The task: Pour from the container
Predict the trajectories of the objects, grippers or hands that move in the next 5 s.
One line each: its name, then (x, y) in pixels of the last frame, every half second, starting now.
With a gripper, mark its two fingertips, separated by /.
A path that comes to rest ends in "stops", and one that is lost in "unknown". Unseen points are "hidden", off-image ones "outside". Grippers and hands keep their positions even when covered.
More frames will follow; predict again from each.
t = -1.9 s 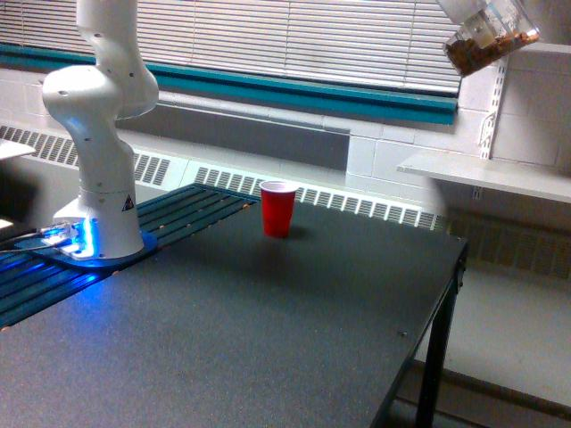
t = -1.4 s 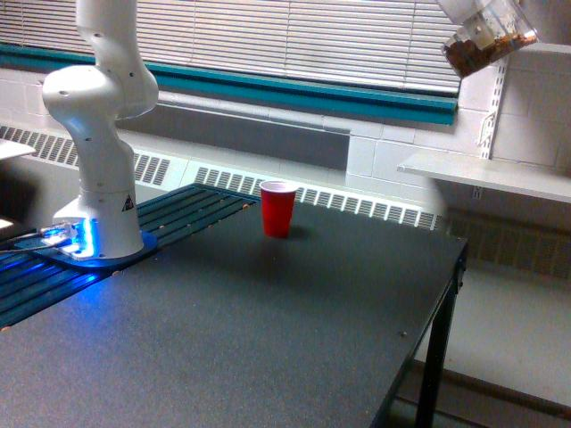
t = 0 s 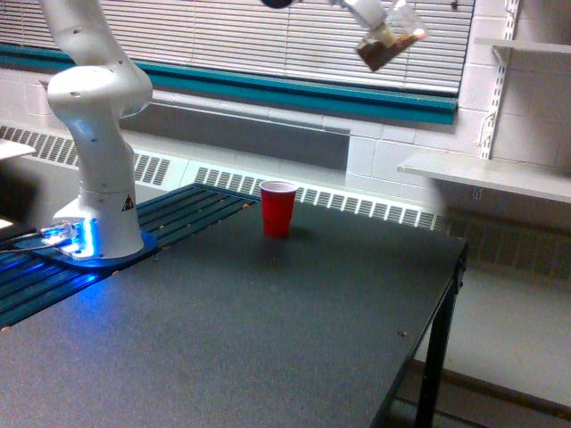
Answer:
clear plastic cup: (392, 37) (351, 49) (311, 93) (282, 122) (276, 121) (269, 129) (262, 137) (256, 144) (252, 153) (251, 158) (251, 163)
brown food pieces: (385, 52) (344, 63) (305, 105) (276, 135) (271, 133) (263, 140) (255, 147) (248, 154) (246, 162) (244, 166) (245, 170)
gripper: (391, 46)/(390, 46) (348, 59)/(347, 59) (309, 102)/(309, 102) (281, 130)/(281, 129) (275, 128)/(275, 127) (268, 136)/(268, 135) (261, 145)/(261, 144) (255, 151)/(255, 149) (253, 159)/(253, 158) (249, 165)/(249, 164) (250, 168)/(251, 167)

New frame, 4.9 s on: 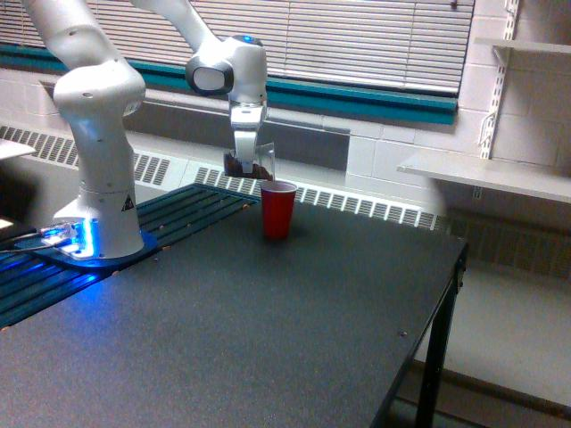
clear plastic cup: (251, 162) (251, 164) (252, 166) (252, 169) (255, 169) (259, 167) (263, 166) (263, 164) stops
brown food pieces: (244, 169) (246, 172) (247, 174) (248, 176) (250, 176) (254, 175) (257, 174) (257, 172) (256, 171) (258, 172) (267, 184)
gripper: (250, 167)/(250, 166) (252, 169)/(252, 167) (249, 172)/(249, 171) (251, 174)/(251, 173) (252, 174)/(252, 173) (258, 172)/(257, 171) (262, 171)/(261, 170) (260, 169)/(260, 168) stops

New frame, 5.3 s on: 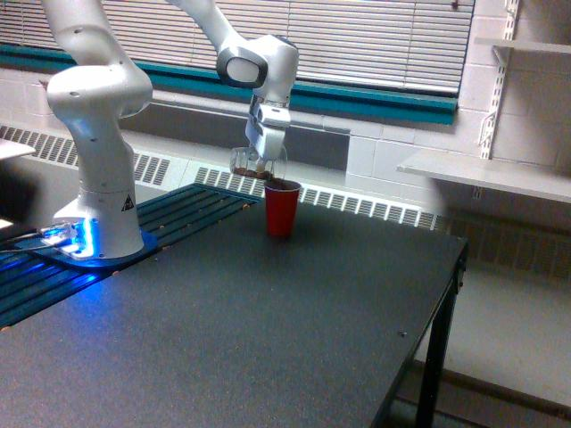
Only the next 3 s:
brown food pieces: (273, 192) (279, 205) (280, 212) (281, 215) stops

